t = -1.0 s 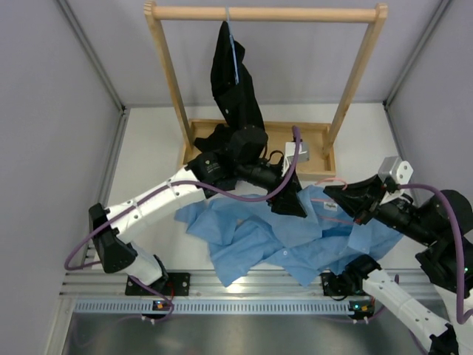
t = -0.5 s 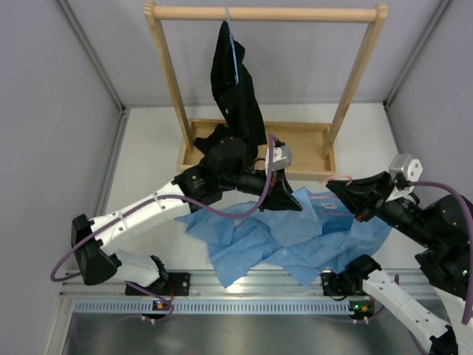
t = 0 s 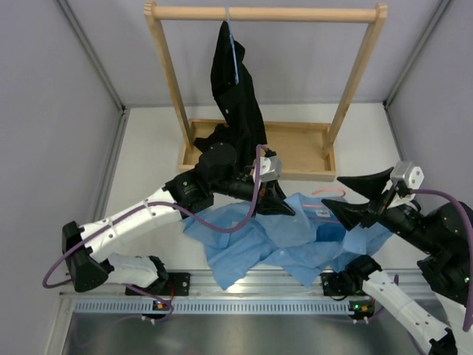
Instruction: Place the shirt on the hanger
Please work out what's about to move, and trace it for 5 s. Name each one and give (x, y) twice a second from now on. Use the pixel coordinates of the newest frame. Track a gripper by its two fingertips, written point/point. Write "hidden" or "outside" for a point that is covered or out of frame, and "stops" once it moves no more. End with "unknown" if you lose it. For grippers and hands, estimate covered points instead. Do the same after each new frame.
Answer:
light blue shirt: (285, 239) (279, 248) (271, 248) (271, 248) (280, 245) (301, 231) (345, 189) (366, 169) (351, 147) (331, 144) (327, 139)
pink wire hanger: (315, 211) (305, 238) (302, 239) (305, 235) (316, 220) (345, 199) (413, 148) (396, 94) (368, 59) (351, 62) (346, 48)
robot's left gripper: (295, 212)/(295, 212) (277, 232)/(276, 232) (275, 233)/(275, 234) (277, 231)/(277, 232) (284, 217)/(283, 219) (282, 177)/(286, 210) (224, 158)/(242, 184) (195, 175)/(220, 190) (172, 188)/(200, 197) (161, 189)/(189, 195) (164, 190)/(192, 195)
robot's right gripper: (323, 197)/(337, 177) (343, 246)/(353, 219) (329, 264)/(329, 244) (325, 259)/(324, 253) (337, 235)/(338, 233) (366, 222)/(367, 220) (437, 186)/(439, 185) (421, 138)/(423, 137) (371, 92)/(374, 92) (346, 105)/(348, 105) (340, 85)/(342, 85)

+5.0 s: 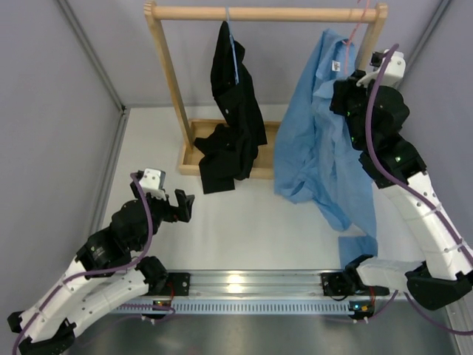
light blue shirt: (327, 139) (322, 127) (322, 126) (322, 126) (316, 137) (313, 145) stops
pink wire hanger: (345, 47) (342, 34) (344, 33) (344, 33) (323, 46) (318, 56) (321, 55) stops
robot's left gripper: (165, 190)/(193, 196) (165, 190)/(193, 197) (168, 190)/(195, 198) (169, 191)/(196, 199) (170, 191)/(197, 200) (171, 191)/(197, 200) (171, 191)/(197, 200) (164, 189)/(191, 195) (130, 189)/(159, 182) (137, 191)/(165, 185) (152, 192)/(180, 190)
robot's right gripper: (337, 81)/(339, 82) (330, 65)/(332, 66) (331, 65)/(332, 65) (331, 65)/(332, 66) (312, 78)/(313, 79) (304, 87)/(305, 87) (304, 89)/(318, 93) (319, 101)/(353, 103) (358, 161)/(394, 163) (360, 181)/(395, 182) (354, 187)/(389, 189)

